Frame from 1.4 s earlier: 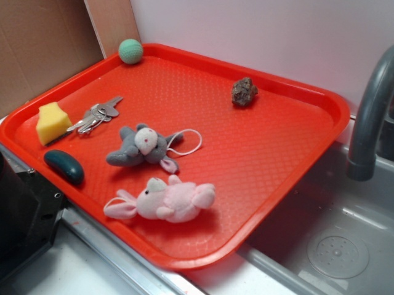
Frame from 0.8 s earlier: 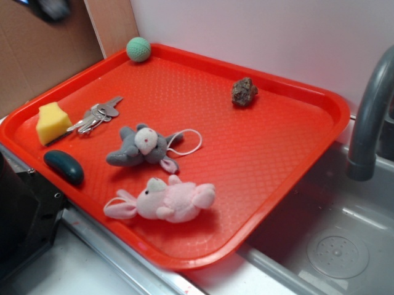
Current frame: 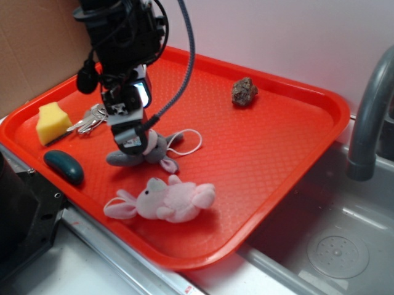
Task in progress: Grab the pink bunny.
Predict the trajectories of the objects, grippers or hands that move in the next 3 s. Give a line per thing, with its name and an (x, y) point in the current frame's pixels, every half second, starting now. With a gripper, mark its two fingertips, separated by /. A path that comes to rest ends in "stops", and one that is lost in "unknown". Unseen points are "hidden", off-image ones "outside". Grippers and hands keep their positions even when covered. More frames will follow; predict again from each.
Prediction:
pink plush bunny: (166, 200) (166, 200) (166, 200) (167, 201) (171, 200) (171, 170) (151, 104)
robot's right gripper: (154, 111)/(153, 143) (153, 111)/(153, 144) (180, 140)/(168, 181) (173, 174)/(165, 221) (196, 197)/(188, 241) (197, 184)/(185, 213) (166, 91)/(143, 109)

